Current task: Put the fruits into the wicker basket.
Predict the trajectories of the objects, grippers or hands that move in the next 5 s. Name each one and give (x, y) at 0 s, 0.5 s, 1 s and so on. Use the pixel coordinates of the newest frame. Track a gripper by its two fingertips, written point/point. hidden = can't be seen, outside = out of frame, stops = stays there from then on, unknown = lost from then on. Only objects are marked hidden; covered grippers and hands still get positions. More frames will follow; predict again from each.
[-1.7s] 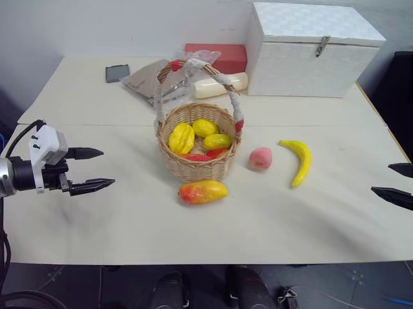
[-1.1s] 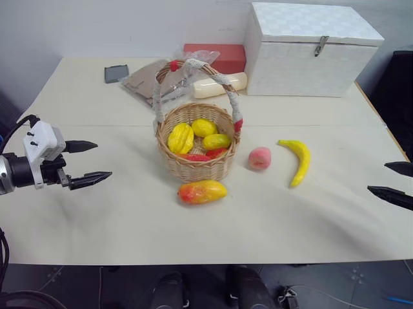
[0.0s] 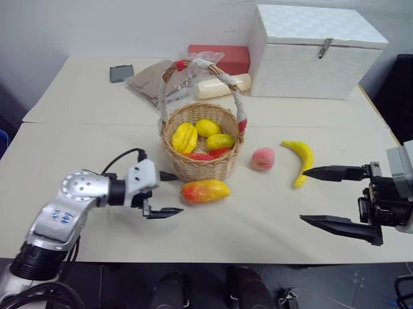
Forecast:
red and yellow mango: (203, 192) (203, 196) (203, 200) (197, 144) (198, 139) (196, 140) (196, 140) (192, 140) (190, 140) (192, 139) (194, 138)
pink peach: (263, 159) (262, 159) (262, 158) (267, 160) (265, 159) (262, 159) (263, 158) (243, 145) (208, 121) (212, 142) (214, 150)
left gripper: (179, 178)/(184, 210) (184, 184)/(188, 211) (188, 191)/(192, 212) (183, 135)/(190, 158) (176, 120)/(182, 152) (175, 130)/(176, 169) (182, 136)/(181, 176) (172, 128)/(175, 166) (158, 120)/(165, 156) (169, 119)/(174, 155) (184, 119)/(188, 155)
right gripper: (302, 173)/(299, 216) (303, 168)/(297, 211) (304, 163)/(296, 205) (296, 153)/(285, 192) (308, 152)/(291, 181) (299, 153)/(279, 170) (276, 151)/(257, 161) (246, 135)/(228, 149) (212, 108)/(194, 127) (231, 124)/(211, 145) (267, 137)/(245, 154)

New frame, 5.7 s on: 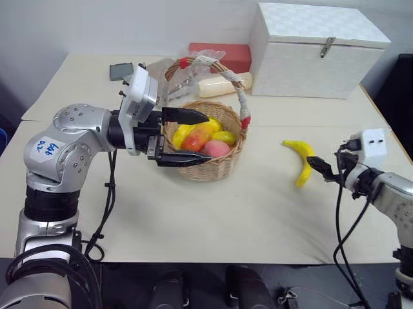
red and yellow mango: (197, 138) (193, 138) (188, 139) (190, 138) (185, 141) (185, 142) (187, 142) (186, 135) (224, 129) (315, 138) (325, 144)
pink peach: (216, 151) (212, 151) (207, 151) (209, 148) (208, 147) (211, 148) (213, 148) (208, 145) (239, 144) (324, 157) (328, 165)
yellow banana: (305, 160) (303, 158) (286, 165) (224, 129) (193, 132) (191, 135) (193, 135) (189, 125) (225, 113) (318, 121) (332, 127)
wicker basket: (204, 136) (199, 136) (194, 136) (196, 134) (190, 134) (193, 135) (195, 135) (196, 131) (232, 128) (325, 138) (332, 144)
left gripper: (209, 120)/(212, 158) (206, 118)/(211, 156) (169, 115)/(177, 151) (154, 109)/(164, 145) (156, 109)/(167, 145) (161, 107)/(172, 143) (166, 105)/(176, 141) (169, 102)/(179, 139) (180, 102)/(189, 138) (199, 107)/(203, 141) (204, 106)/(206, 140)
right gripper: (334, 153)/(307, 158) (311, 156)/(296, 159) (283, 154)/(271, 162) (226, 118)/(213, 126) (200, 103)/(181, 115) (240, 113)/(221, 130) (243, 104)/(222, 118) (236, 104)/(222, 111) (271, 107)/(264, 111) (370, 124)/(360, 127) outside

